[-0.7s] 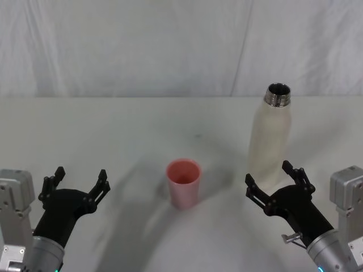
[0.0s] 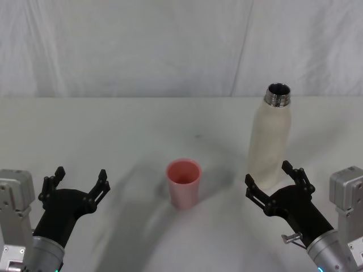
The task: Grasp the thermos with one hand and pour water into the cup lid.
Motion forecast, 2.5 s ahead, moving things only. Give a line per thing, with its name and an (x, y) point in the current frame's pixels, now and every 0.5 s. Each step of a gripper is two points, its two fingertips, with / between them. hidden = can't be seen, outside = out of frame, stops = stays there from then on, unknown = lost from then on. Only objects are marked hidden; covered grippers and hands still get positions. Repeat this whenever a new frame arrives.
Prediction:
robot's right gripper: (247, 173)/(283, 162) (245, 174)/(280, 162) (250, 178)/(286, 167) stops

